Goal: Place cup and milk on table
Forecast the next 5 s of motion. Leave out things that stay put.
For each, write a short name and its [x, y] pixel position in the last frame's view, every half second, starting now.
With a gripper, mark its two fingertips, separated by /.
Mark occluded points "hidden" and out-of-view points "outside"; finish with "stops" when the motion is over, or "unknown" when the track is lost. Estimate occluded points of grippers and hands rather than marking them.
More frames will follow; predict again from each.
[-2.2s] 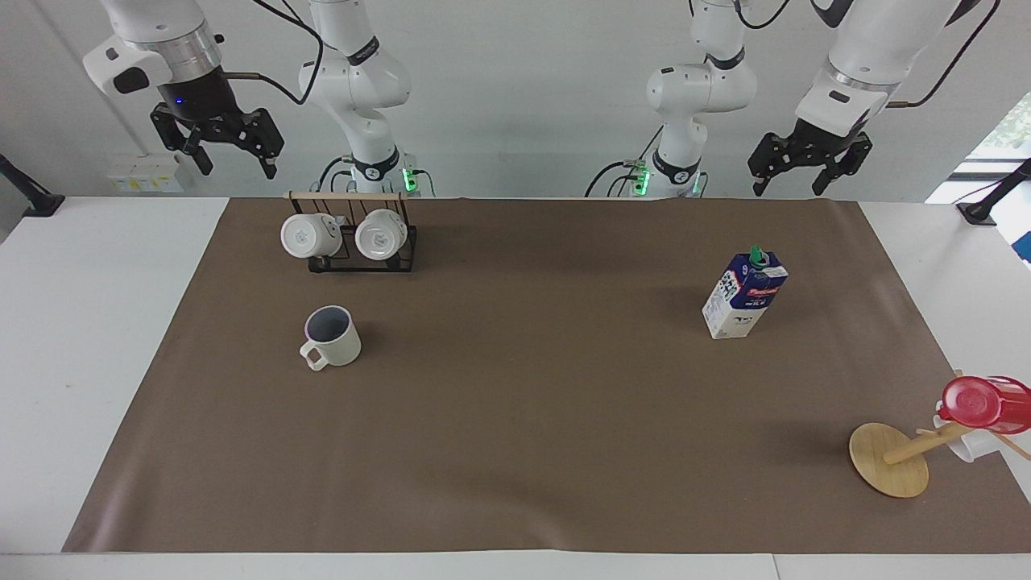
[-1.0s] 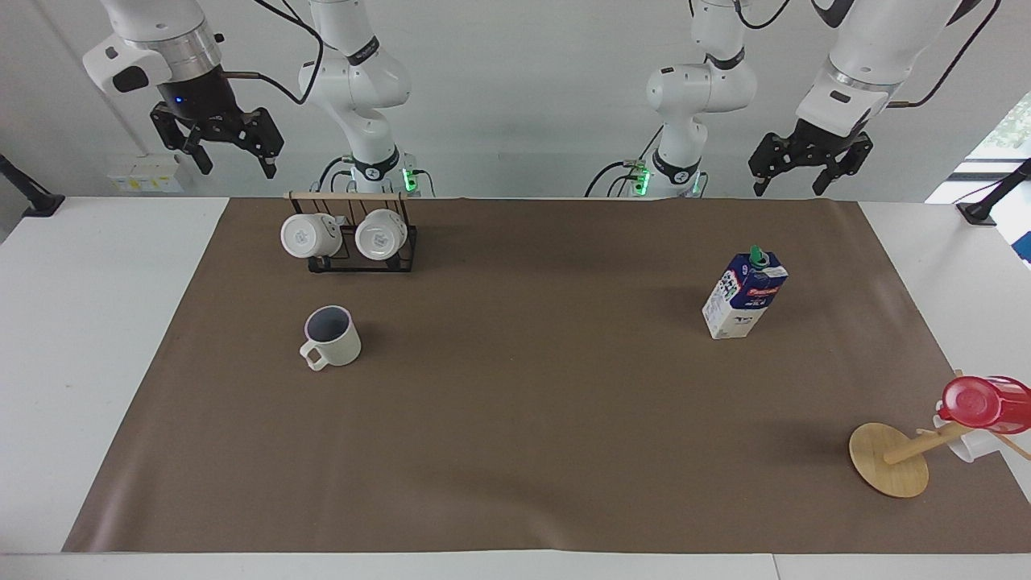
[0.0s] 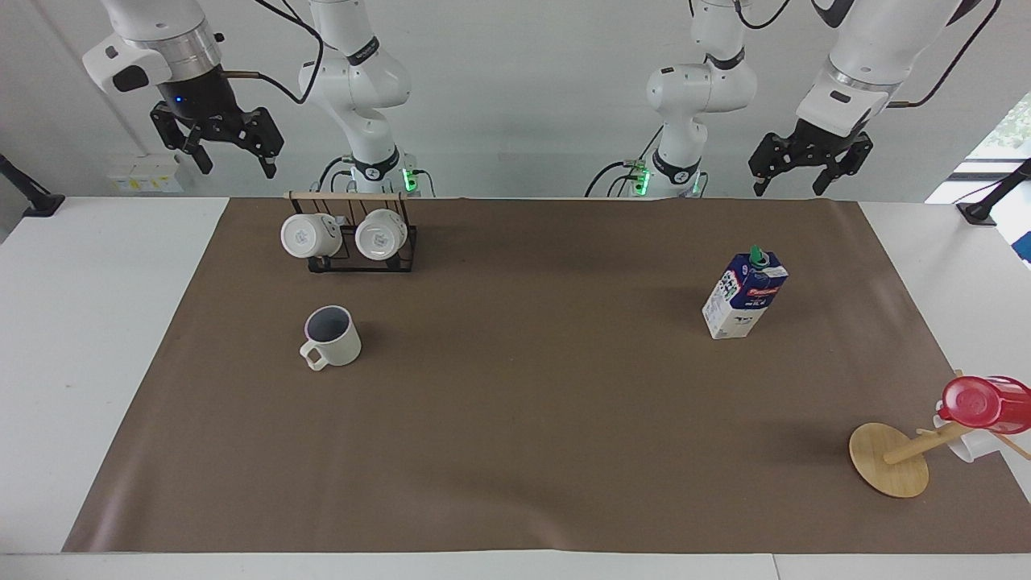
white mug with dark interior: [332, 337] [332, 337] [332, 337] [332, 337] [332, 337] [332, 337] [332, 337] [332, 337] [332, 338] [331, 339] [352, 329]
robot's right gripper: [210, 170]/[269, 174] [210, 170]/[269, 174] [211, 173]/[271, 177] [255, 227]/[311, 230] [290, 291]/[342, 292] [308, 320]/[356, 321] [324, 326]/[371, 327] [330, 333]/[375, 333] [348, 337]/[358, 337] [352, 337]/[355, 337] [358, 327]/[360, 327]

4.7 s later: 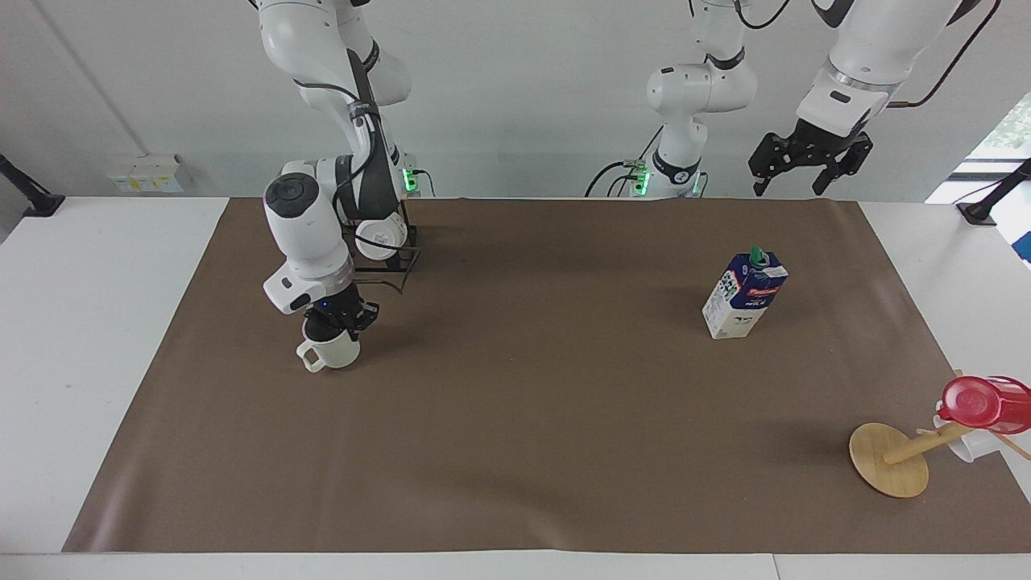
white mug with dark interior: [330, 340] [367, 321] [414, 303] [466, 296] [493, 297] stops
robot's left gripper: [761, 192]/[816, 190] [761, 192]/[816, 190] [762, 192]/[817, 190] [766, 192]/[821, 190] [765, 192]/[820, 190] [763, 193]/[819, 191] [766, 198]/[820, 195] [767, 227]/[819, 224] [760, 247]/[812, 246] [753, 258]/[803, 257] [750, 262]/[800, 262]
robot's right gripper: [351, 338]/[353, 338] [378, 317]/[380, 317] [440, 301]/[442, 301] [485, 296]/[487, 296] [518, 301]/[519, 301] [520, 301]/[522, 301] [517, 302]/[519, 302] [511, 303]/[518, 305] [489, 296]/[530, 305] [453, 268]/[500, 275] [364, 243]/[415, 247]

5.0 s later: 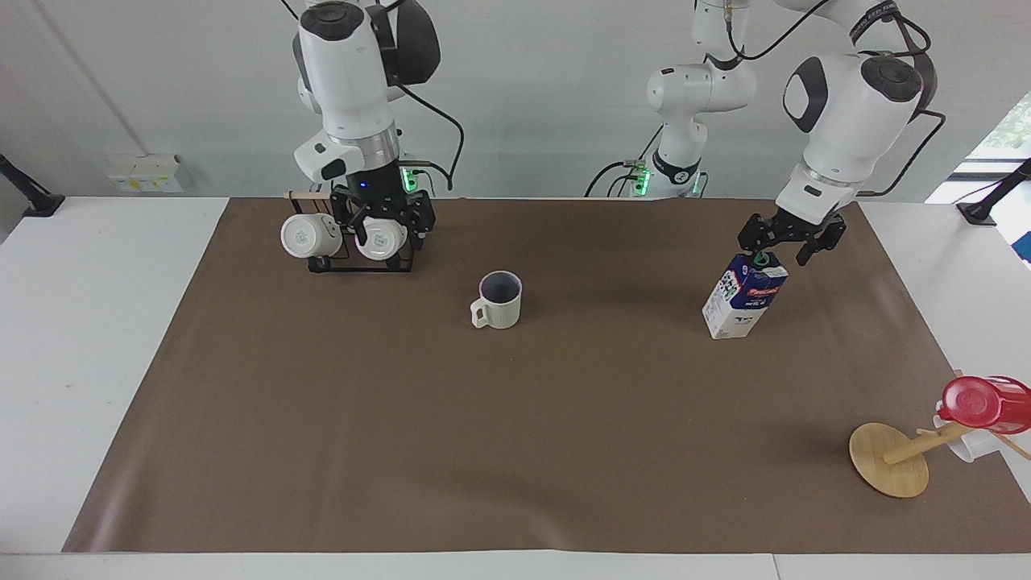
blue and white milk carton: [743, 295] [743, 295] [743, 295] [743, 295] [743, 295] [743, 295] [744, 296] [747, 298] [714, 286] [651, 272] [607, 271]
robot's left gripper: [750, 262]/[800, 261] [747, 268]/[797, 267] [745, 271]/[793, 270] [740, 276]/[788, 275] [741, 276]/[786, 276] [743, 277]/[783, 277] [744, 278]/[780, 278] [748, 278]/[781, 278] [721, 269]/[752, 266] [646, 249]/[677, 247] [606, 247]/[635, 247]
robot's right gripper: [367, 244]/[419, 249] [287, 217]/[339, 222] [244, 184]/[299, 191] [222, 191]/[281, 196] [216, 185]/[276, 188] stops

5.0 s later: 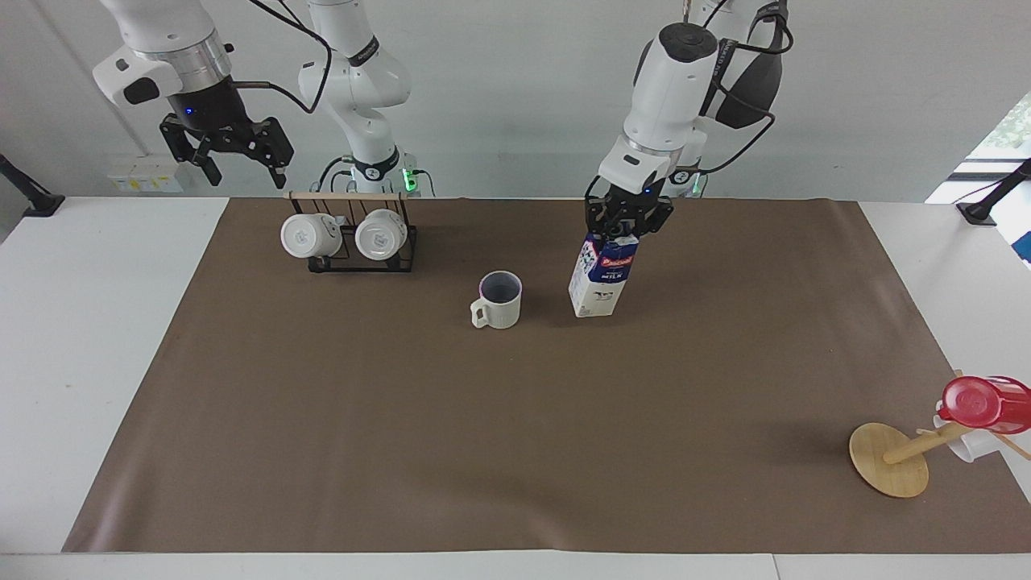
blue and white milk carton: [603, 271] [580, 279] [571, 284] [571, 286] [571, 293] stops
robot's left gripper: [600, 248]/[629, 247] [573, 260]/[601, 258] [559, 267]/[587, 264] [558, 268]/[590, 265] [557, 270]/[592, 266] [552, 268]/[598, 262] [567, 237]/[616, 230] [658, 213]/[712, 208] [737, 213]/[794, 209] [782, 212]/[840, 210] [793, 211]/[851, 209]

